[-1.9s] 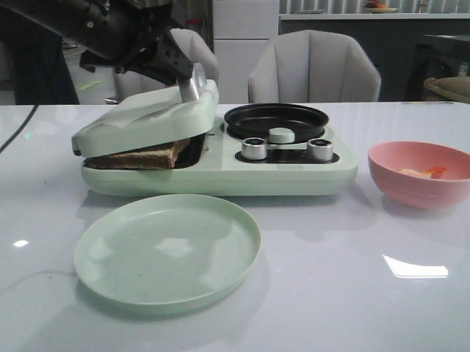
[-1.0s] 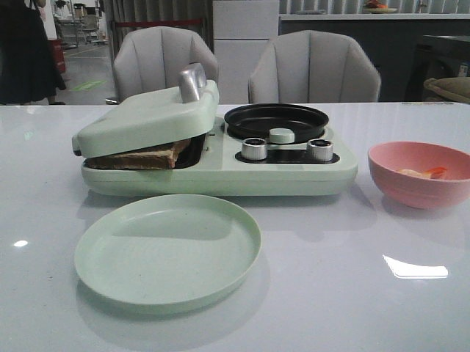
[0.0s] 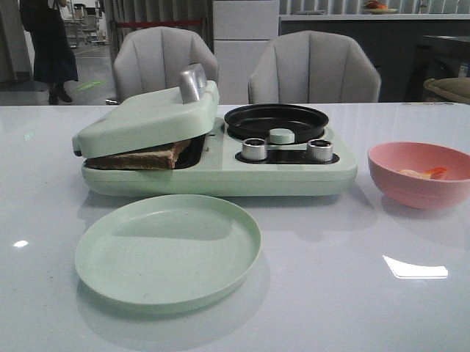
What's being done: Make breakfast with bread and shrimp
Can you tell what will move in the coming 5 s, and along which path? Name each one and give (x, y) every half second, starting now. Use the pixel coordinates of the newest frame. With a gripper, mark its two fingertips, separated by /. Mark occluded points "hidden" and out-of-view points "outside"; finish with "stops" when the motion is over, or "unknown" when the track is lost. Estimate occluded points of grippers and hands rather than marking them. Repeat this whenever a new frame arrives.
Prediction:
robot's right gripper: outside outside outside outside outside outside outside outside outside (460, 135)/outside (451, 167)/outside

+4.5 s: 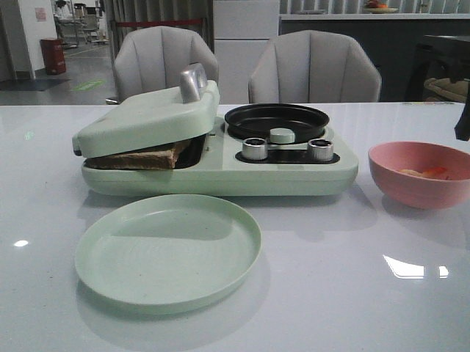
pink bowl: (422, 175) (423, 168) (423, 162) (403, 141) (354, 98) (316, 54) (299, 46) (286, 49) (280, 88) (278, 78) (291, 13)
orange shrimp: (422, 175) (421, 169) (420, 162) (399, 145) (346, 113) (303, 79) (290, 76) (282, 81) (281, 120) (280, 125) (280, 125)
robot's right gripper: (460, 135)/outside (451, 167)/outside (451, 178)/(465, 181) (457, 131)/outside (397, 98)/(410, 101) (339, 46)/(351, 48) (334, 46)/(346, 45) (312, 28)/(323, 23) (298, 57)/(307, 47) (293, 45)/(300, 34) outside

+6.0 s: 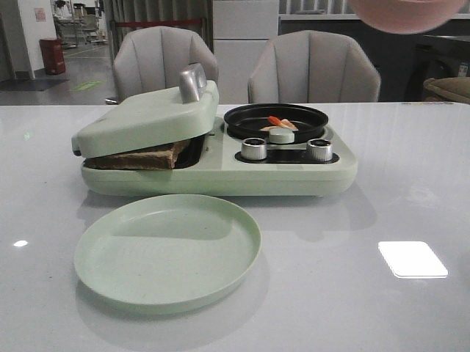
pink bowl: (408, 3) (451, 103) (438, 173) (434, 177) stops
robot's right gripper: outside/(464, 2) outside outside (460, 163)/outside (434, 43)/(466, 45) outside outside outside outside stops

